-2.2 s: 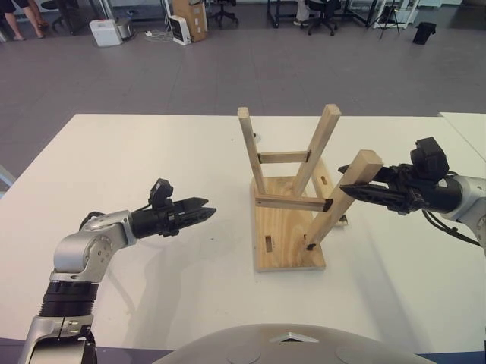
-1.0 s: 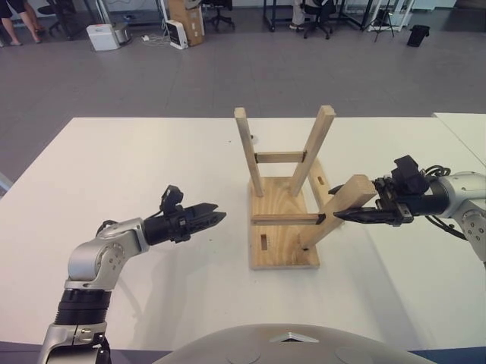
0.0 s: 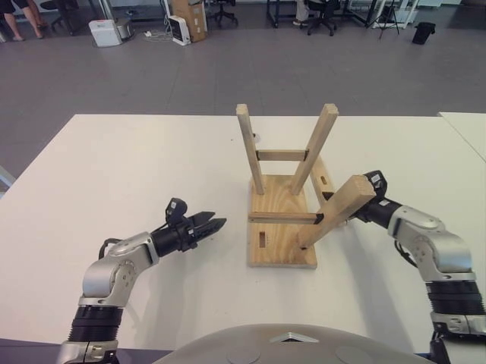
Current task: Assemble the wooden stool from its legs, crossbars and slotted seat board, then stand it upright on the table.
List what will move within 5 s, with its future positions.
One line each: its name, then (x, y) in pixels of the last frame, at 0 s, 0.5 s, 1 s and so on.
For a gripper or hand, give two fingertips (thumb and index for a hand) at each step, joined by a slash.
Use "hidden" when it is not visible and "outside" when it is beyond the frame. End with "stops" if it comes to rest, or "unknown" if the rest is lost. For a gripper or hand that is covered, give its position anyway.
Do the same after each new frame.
wooden stool with slotted seat: (284, 194) (284, 194) (284, 194) (284, 194) (284, 194) (284, 194) (284, 194) (284, 194) (284, 194) (281, 188) (277, 182)
wooden leg with crossbar: (329, 212) (329, 212) (329, 212) (329, 212) (329, 212) (329, 212) (329, 212) (329, 212) (329, 212) (322, 205) (314, 197)
wooden leg with slot: (326, 187) (328, 187) (361, 145) (333, 103) (288, 65) (267, 60) (252, 64) (221, 73) (165, 90) (183, 133) (201, 175)
left gripper: (216, 213)/(227, 219) (218, 214)/(229, 221) (198, 176)/(211, 183) (201, 100)/(216, 104) (211, 17)/(228, 17) (203, 0)/(220, 0) (192, 0)/(207, 0) (177, 13)/(189, 15) (157, 46)/(163, 52) (181, 95)/(183, 105) (205, 144)/(203, 159)
right gripper: (323, 210)/(322, 193) (327, 207)/(338, 197) (356, 166)/(373, 162) (344, 140)/(359, 130) (320, 121)/(333, 101) (325, 105)/(332, 86) (336, 89)/(337, 75) (332, 134)/(334, 119) (305, 268)/(317, 245) (301, 264)/(313, 239) (298, 259)/(309, 234)

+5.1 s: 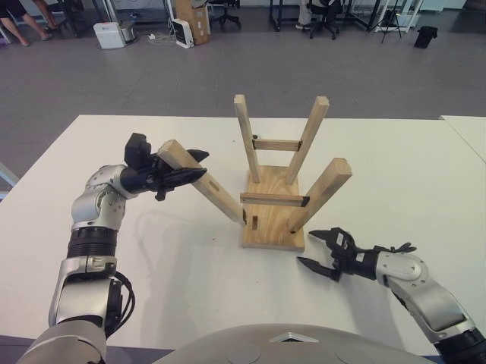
wooden stool with slotted seat: (276, 181) (277, 181) (279, 182) (277, 180) (277, 178) (277, 179) (277, 180) (279, 181) (289, 179) stops
wooden leg with crossbar: (313, 196) (314, 196) (318, 197) (318, 194) (321, 192) (322, 192) (323, 193) (326, 193) (340, 190) stops
wooden leg with slot: (205, 184) (224, 188) (235, 190) (239, 190) (242, 190) (243, 192) (243, 194) (246, 195) (262, 192) stops
left gripper: (210, 154)/(207, 170) (230, 161)/(229, 177) (248, 167)/(245, 184) (255, 167)/(255, 186) (255, 176)/(259, 195) (251, 171)/(263, 191) (249, 130)/(270, 148) (253, 95)/(281, 114) (280, 90)/(309, 112) (283, 88)/(311, 109) (281, 87)/(310, 107)
right gripper: (297, 258)/(308, 233) (310, 254)/(322, 231) (308, 251)/(320, 228) (307, 246)/(321, 224) (313, 239)/(327, 217) (321, 214)/(336, 195) (326, 163)/(344, 149) (324, 129)/(342, 118) (286, 162)/(301, 149) (271, 176)/(292, 152) (299, 153)/(323, 133)

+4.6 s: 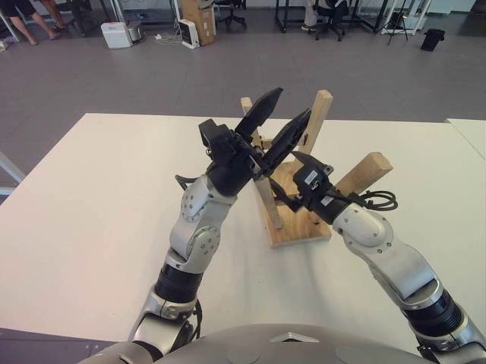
wooden stool with slotted seat: (292, 178) (292, 178) (291, 178) (289, 178) (287, 178) (286, 177) (287, 176) (287, 176) (283, 179) (278, 181) (284, 181)
wooden leg with crossbar: (342, 190) (342, 190) (341, 189) (338, 189) (336, 189) (333, 189) (331, 190) (330, 192) (330, 193) (332, 192) (351, 178)
wooden leg with slot: (265, 192) (265, 192) (265, 192) (266, 192) (265, 192) (261, 191) (256, 190) (253, 189) (254, 194) (257, 199) (296, 198)
left gripper: (283, 88)/(311, 108) (280, 87)/(309, 107) (281, 86)/(310, 107) (292, 87)/(321, 112) (299, 88)/(328, 116) (296, 87)/(325, 114) (289, 79)/(316, 102) (274, 83)/(299, 101) (281, 102)/(304, 123) (269, 83)/(290, 102) (195, 44)/(217, 51)
right gripper: (269, 178)/(292, 152) (307, 147)/(331, 129) (340, 117)/(364, 108) (350, 104)/(368, 104) (347, 105)/(367, 104) (340, 102)/(359, 99) (339, 90)/(354, 88) (332, 93)/(348, 89) (317, 112)/(337, 104) (320, 143)/(337, 125) (353, 153)/(377, 128)

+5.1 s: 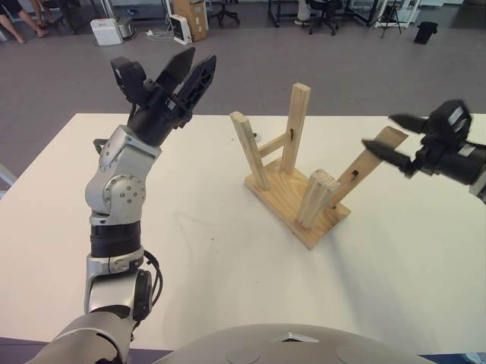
wooden stool with slotted seat: (287, 180) (285, 181) (273, 168) (273, 168) (270, 167) (270, 165) (270, 165) (259, 179) (253, 191) (252, 194) (256, 196)
wooden leg with crossbar: (360, 171) (355, 171) (342, 154) (342, 154) (339, 152) (338, 149) (338, 148) (328, 162) (325, 167) stops
wooden leg with slot: (316, 198) (313, 198) (308, 181) (308, 181) (305, 180) (306, 177) (306, 177) (299, 196) (310, 210) (312, 212) (322, 213)
white VR controller: hidden hidden (1, 143) (36, 148) (94, 149) hidden hidden hidden hidden hidden hidden
left gripper: (194, 47)/(216, 55) (193, 145)/(210, 153) (224, 157)/(238, 171) (213, 161)/(222, 174) (222, 163)/(231, 176) (233, 169)/(242, 187) (212, 158)/(221, 177) (183, 159)/(191, 180) (187, 169)/(193, 189) (204, 186)/(211, 204) (210, 206)/(216, 225)
right gripper: (361, 141)/(388, 117) (364, 235)/(384, 218) (328, 205)/(347, 189) (330, 202)/(348, 187) (324, 203)/(342, 187) (329, 196)/(346, 180) (321, 180)/(335, 169) (310, 187)/(318, 177) (312, 193)/(319, 183) (324, 223)/(333, 211) (323, 229)/(336, 219)
hand on the left: outside outside outside (71, 89)/(49, 121) (158, 82)/(133, 114) outside outside outside outside outside outside

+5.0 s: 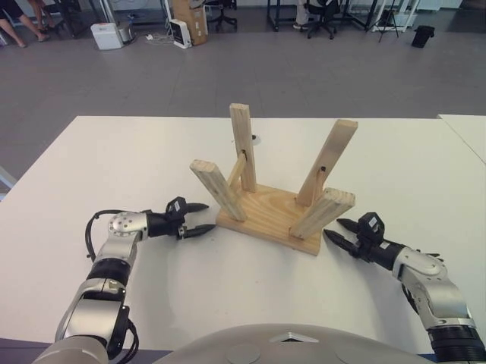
wooden stool with slotted seat: (256, 196) (262, 184) (262, 184) (262, 184) (270, 181) (263, 171) (274, 184) (277, 192) (276, 199) (276, 205) (277, 197)
wooden leg with crossbar: (326, 168) (310, 147) (310, 147) (310, 147) (316, 145) (300, 125) (305, 159) (309, 174) (311, 180) (313, 187) (314, 173)
wooden leg with slot: (322, 213) (325, 187) (325, 187) (325, 187) (335, 178) (298, 123) (314, 142) (321, 157) (322, 165) (323, 173) (320, 156)
left gripper: (210, 206)/(216, 225) (219, 213)/(226, 234) (195, 199)/(207, 209) (205, 202)/(216, 216) (213, 202)/(223, 217) (210, 200)/(220, 216) (206, 179)/(218, 195) (209, 185)/(220, 200) (215, 199)/(222, 214) (220, 212)/(224, 227) (218, 212)/(219, 227)
right gripper: (323, 229)/(336, 219) (317, 205)/(330, 193) (325, 209)/(339, 199) (320, 216)/(333, 206) (328, 217)/(340, 206) (336, 188)/(350, 177) (343, 204)/(357, 193) (336, 222)/(348, 209) (327, 236)/(337, 223) (317, 250)/(325, 236) (324, 236)/(329, 224)

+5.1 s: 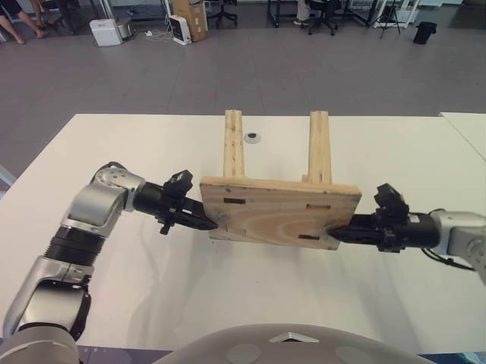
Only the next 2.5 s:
wooden stool with slotted seat: (277, 194) (292, 187) (270, 124) (287, 122) (293, 121) (292, 121)
wooden leg with crossbar: (314, 169) (336, 197) (297, 162) (320, 161) (327, 160) (325, 159)
wooden leg with slot: (320, 152) (336, 153) (311, 124) stops
left gripper: (217, 212)/(218, 226) (205, 211)/(210, 218) (205, 105)/(211, 93) (230, 107)/(233, 90) (214, 86)/(219, 76) (188, 64)/(195, 63)
right gripper: (327, 232)/(331, 221) (355, 202)/(357, 196) (313, 130)/(316, 143) (332, 110)/(337, 132) (370, 112)/(377, 126) (400, 121)/(409, 124)

